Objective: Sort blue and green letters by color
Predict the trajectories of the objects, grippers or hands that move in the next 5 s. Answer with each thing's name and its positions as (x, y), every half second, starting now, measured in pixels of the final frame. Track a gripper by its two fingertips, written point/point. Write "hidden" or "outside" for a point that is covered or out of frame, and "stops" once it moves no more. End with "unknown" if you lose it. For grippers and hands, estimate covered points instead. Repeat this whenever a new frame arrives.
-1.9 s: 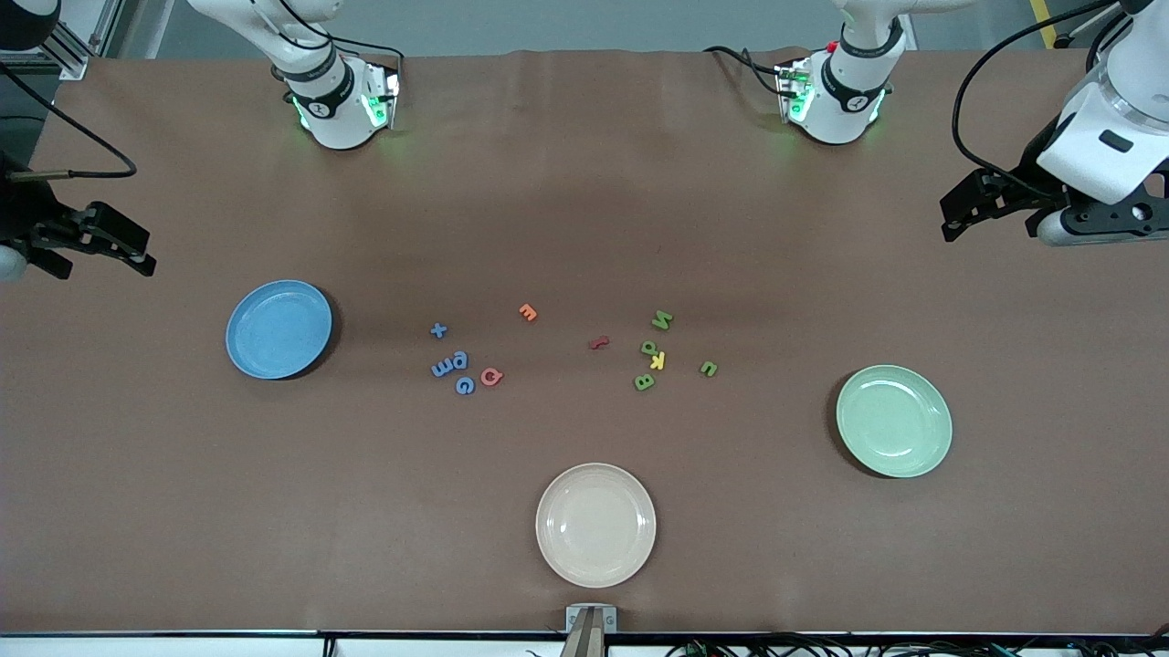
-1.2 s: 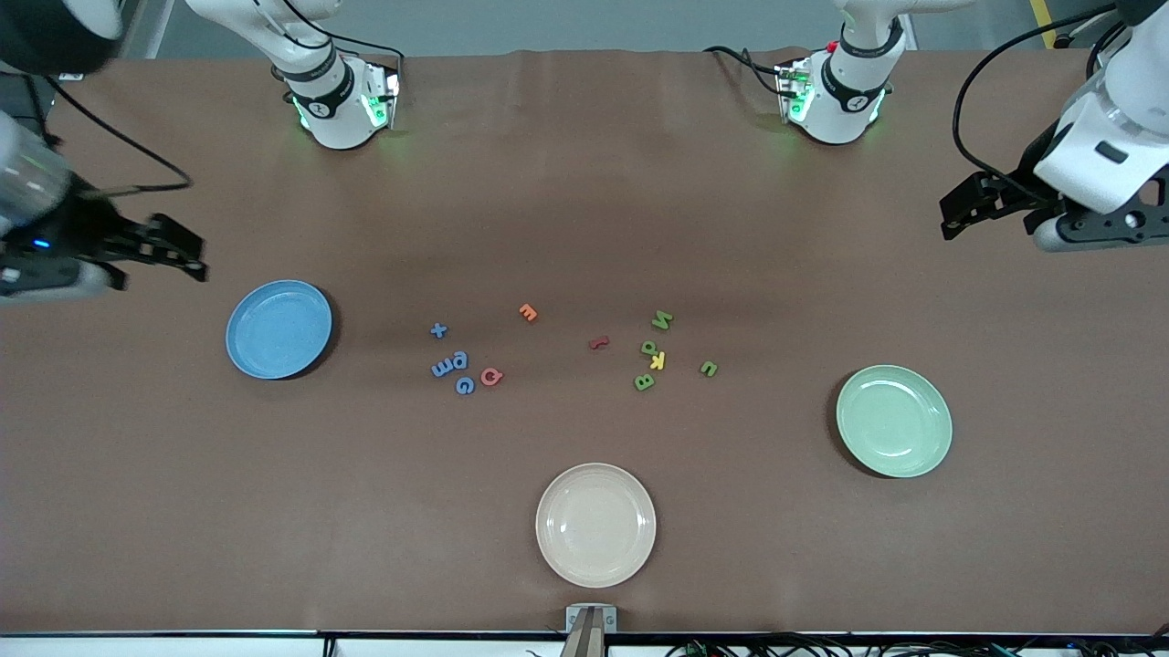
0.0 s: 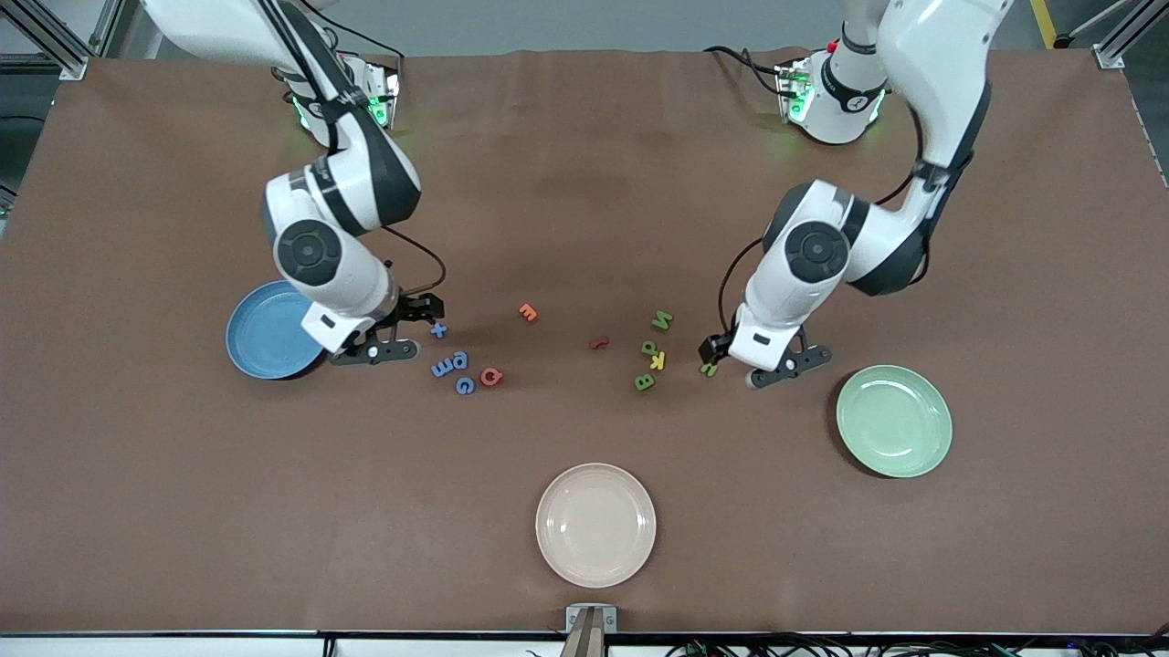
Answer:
blue letter x: (438, 330) (438, 330) hidden hidden hidden hidden hidden hidden (285, 318) hidden hidden
small green letter u: (709, 369) (709, 369) hidden hidden hidden hidden hidden (871, 412) stops
robot's left gripper: (715, 359)/(759, 343) (709, 383)/(738, 356) (696, 381)/(718, 358) (704, 381)/(712, 371) (777, 391)/(787, 381) (861, 402)/(873, 395) (853, 415)/(892, 395) (699, 407)/(742, 389) (633, 393)/(667, 383) (629, 386)/(653, 376) (632, 387)/(653, 377)
robot's right gripper: (378, 324)/(430, 318) (401, 320)/(449, 318) (412, 334)/(456, 333) (420, 333)/(451, 332) (428, 334)/(443, 333) (416, 334)/(432, 333) (315, 335)/(332, 333) (276, 320)/(292, 318) (269, 316)/(287, 314) (263, 323)/(307, 315) (334, 339)/(380, 333)

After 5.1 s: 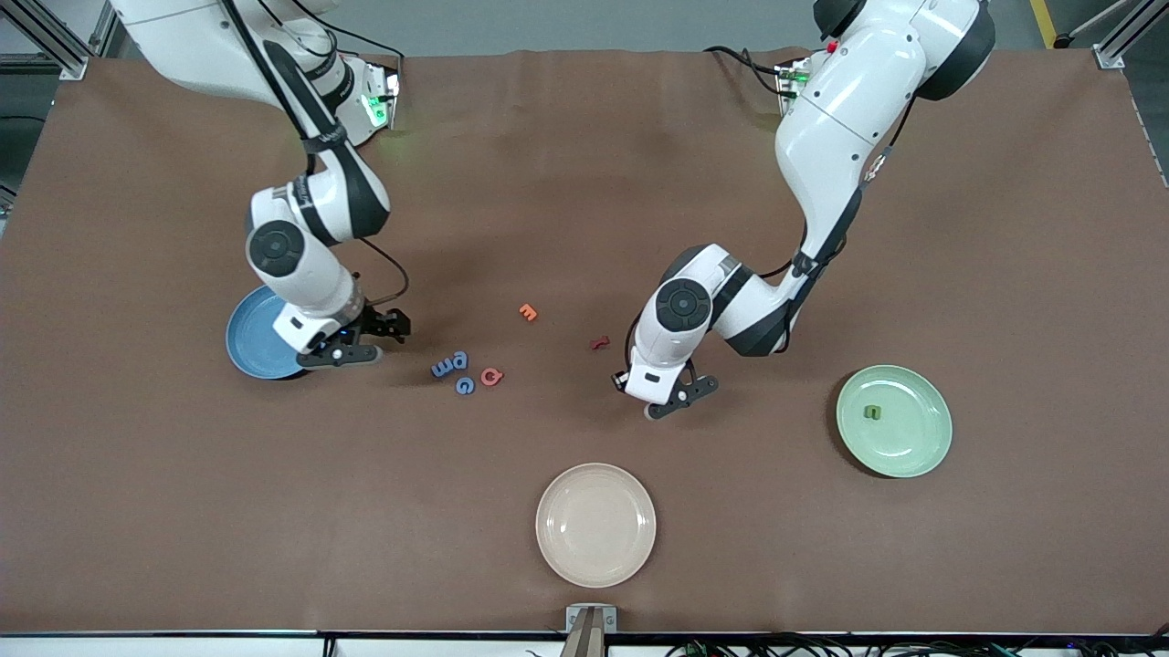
robot's left gripper: (633, 387)/(652, 377) (657, 403)/(671, 394) (785, 431)/(800, 419) (859, 424)/(874, 414) (868, 414)/(883, 405) (875, 413)/(890, 404) (872, 416)/(886, 407) (860, 426)/(899, 402) (776, 412)/(819, 386) (665, 381)/(698, 351) (645, 377)/(662, 344)
robot's right gripper: (355, 344)/(401, 339) (394, 361)/(439, 362) (407, 353)/(443, 377) (425, 343)/(446, 380) (433, 350)/(451, 384) (434, 353)/(450, 384) (441, 367)/(446, 378) (407, 360)/(415, 371) (319, 341)/(330, 349) (276, 335)/(289, 339) (280, 335)/(293, 338)

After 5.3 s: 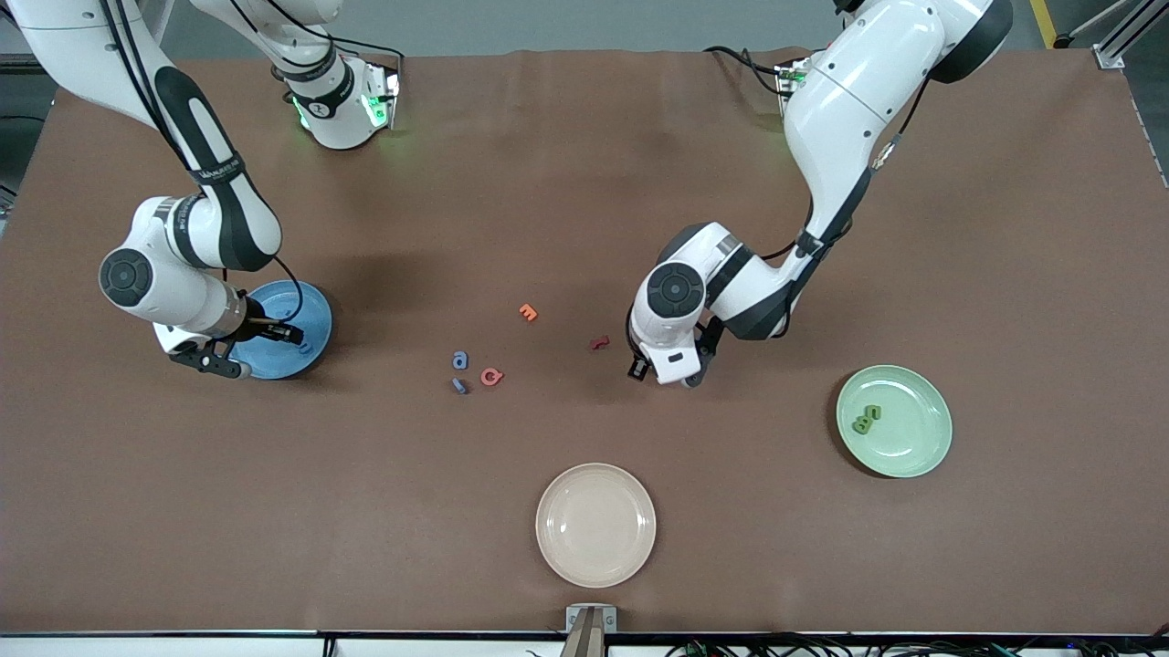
robot's left gripper: (639, 368)/(653, 336) (642, 361)/(654, 333) (641, 362)/(651, 337) (641, 360)/(647, 347) (682, 381)/(689, 366) (776, 418)/(784, 404) (812, 424)/(821, 410) (866, 417)/(877, 405) (872, 414)/(883, 403) (873, 425)/(895, 407) (837, 435)/(877, 405)
robot's right gripper: (272, 332)/(299, 340) (286, 331)/(330, 341) (350, 334)/(394, 348) (408, 350)/(452, 360) (429, 367)/(473, 375) (382, 398)/(429, 399) (386, 401)/(433, 405) (420, 386)/(463, 395) (426, 387)/(462, 393) (431, 381)/(465, 388) (444, 383)/(460, 386)

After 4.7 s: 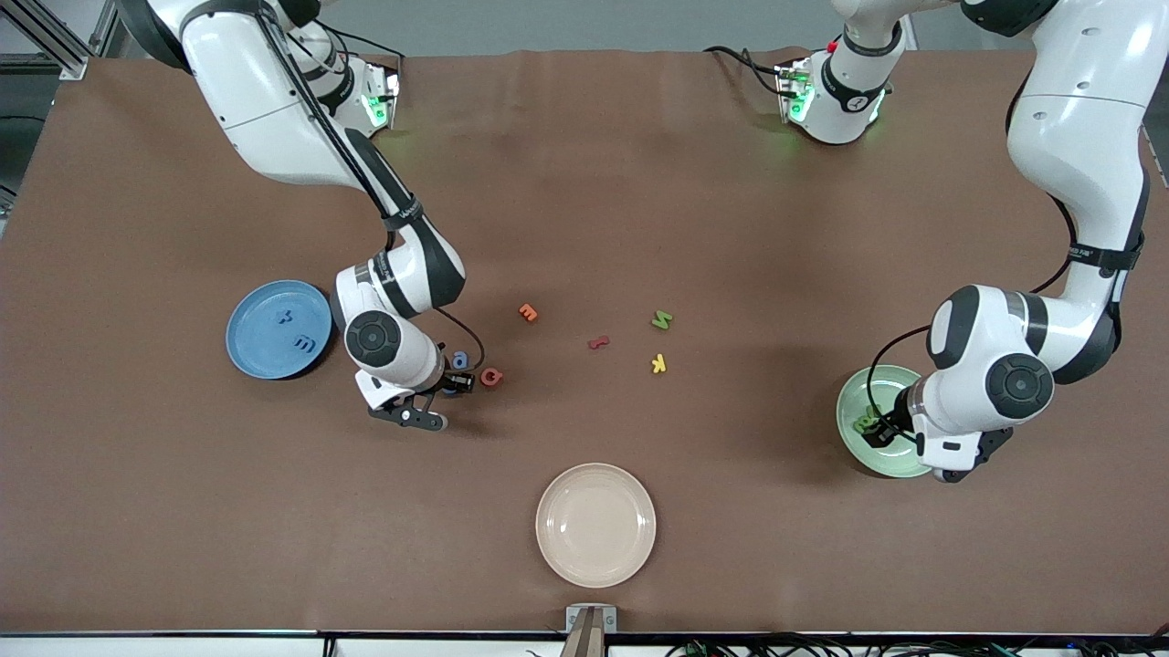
robot's left gripper: (871, 432)/(902, 406) (809, 428)/(851, 398) (726, 386)/(764, 354) (671, 356)/(701, 322) (658, 338)/(676, 301) (653, 335)/(664, 308) (664, 347)/(671, 333) (769, 400)/(778, 386) (854, 413)/(866, 401) (892, 422)/(908, 409) (917, 438)/(967, 418)
robot's right gripper: (435, 381)/(463, 387) (443, 383)/(459, 386) (381, 370)/(398, 372) (300, 349)/(317, 348) (290, 341)/(307, 338) (280, 331)/(314, 324) (302, 331)/(347, 331) (386, 340)/(430, 346) (420, 354)/(463, 359) (430, 361)/(470, 363) (448, 360)/(467, 360)

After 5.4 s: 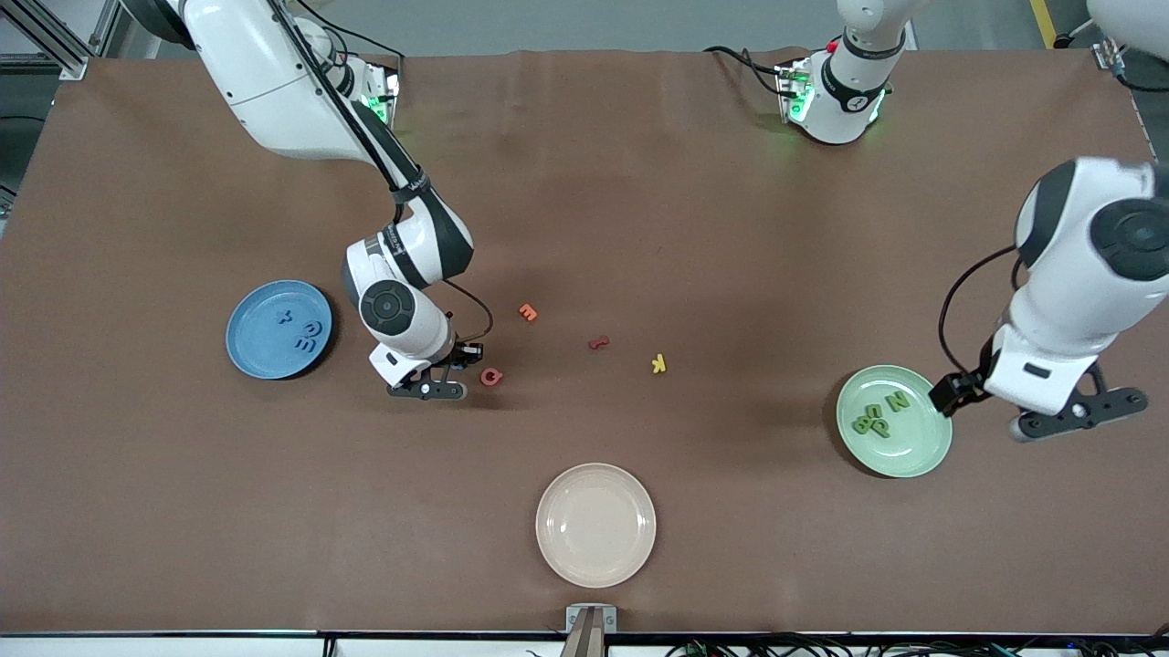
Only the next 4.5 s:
robot's left gripper: (948, 410)/(1012, 391) (974, 318)/(1051, 305) (965, 253)/(1043, 241) (953, 232)/(1028, 220) (959, 229)/(1035, 219) stops
robot's right gripper: (451, 360)/(464, 361) (408, 362)/(422, 362) (319, 335)/(333, 333) (283, 324)/(296, 321) (265, 324)/(299, 315) (194, 295)/(244, 291) (105, 253)/(168, 250) (66, 253)/(137, 251) (61, 253)/(135, 249) (53, 252)/(128, 248)

